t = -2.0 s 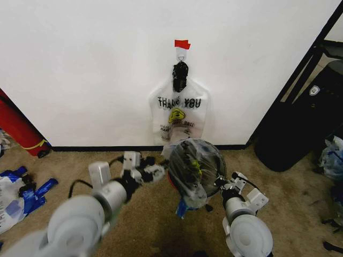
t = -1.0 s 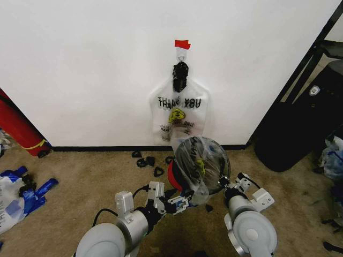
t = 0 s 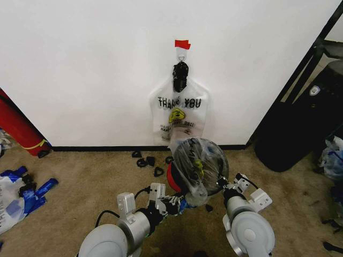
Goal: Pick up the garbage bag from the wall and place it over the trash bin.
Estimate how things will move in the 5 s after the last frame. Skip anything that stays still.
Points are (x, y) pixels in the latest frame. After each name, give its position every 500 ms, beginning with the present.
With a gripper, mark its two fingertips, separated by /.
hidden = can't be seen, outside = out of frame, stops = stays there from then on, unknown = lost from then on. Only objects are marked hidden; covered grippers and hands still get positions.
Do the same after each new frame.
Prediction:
robot's left gripper: (185, 192)/(185, 192) (182, 194)/(187, 195) (182, 195)/(186, 196) (185, 195)/(185, 195) (171, 194)/(171, 194) (169, 195)/(169, 195) (157, 188)/(162, 188) (160, 173)/(173, 175) (189, 167)/(189, 167) (202, 164)/(202, 164) (217, 165)/(217, 165)
robot's right gripper: (220, 174)/(220, 174) (221, 173)/(221, 173) (220, 173)/(220, 173) (220, 174)/(220, 174) (224, 172)/(224, 172) (221, 173)/(221, 173) (223, 173)/(223, 173) (225, 174)/(225, 173) (224, 171)/(224, 171) (226, 171)/(226, 171) (227, 170)/(227, 170)

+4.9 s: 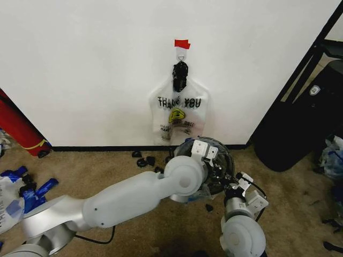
translucent garbage bag with blue handles: (203, 168) (203, 167) (203, 167) (202, 168) (202, 168) (201, 169) (197, 171) (192, 173) (187, 176) (181, 178) (177, 180)
black trash bin with red base: (204, 167) (204, 166) (203, 166) (202, 166) (202, 166) (202, 166) (198, 168) (192, 170) (187, 172) (181, 175) (177, 177)
robot's left gripper: (213, 164)/(213, 164) (207, 167)/(207, 167) (199, 164)/(199, 164) (205, 166)/(205, 166) (198, 167)/(198, 167) (203, 168)/(203, 169) (216, 166)/(216, 166) (208, 140)/(208, 140) (113, 129)/(113, 129) (65, 155)/(67, 155) (42, 158)/(60, 151)
robot's right gripper: (226, 171)/(226, 171) (228, 168)/(228, 168) (227, 169)/(227, 169) (227, 168)/(227, 168) (227, 167)/(227, 167) (225, 169)/(225, 169) (220, 172)/(220, 172) (212, 174)/(212, 174) (207, 170)/(206, 170) (203, 174)/(203, 173) (206, 179)/(197, 174)

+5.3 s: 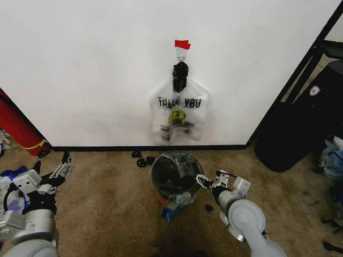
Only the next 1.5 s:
robot's left gripper: (39, 162)/(66, 151) (60, 158)/(88, 151) (92, 161)/(121, 161) (99, 164)/(126, 164)
robot's right gripper: (209, 181)/(196, 173) (234, 153)/(213, 152) (292, 175)/(260, 171) (305, 174)/(270, 167)

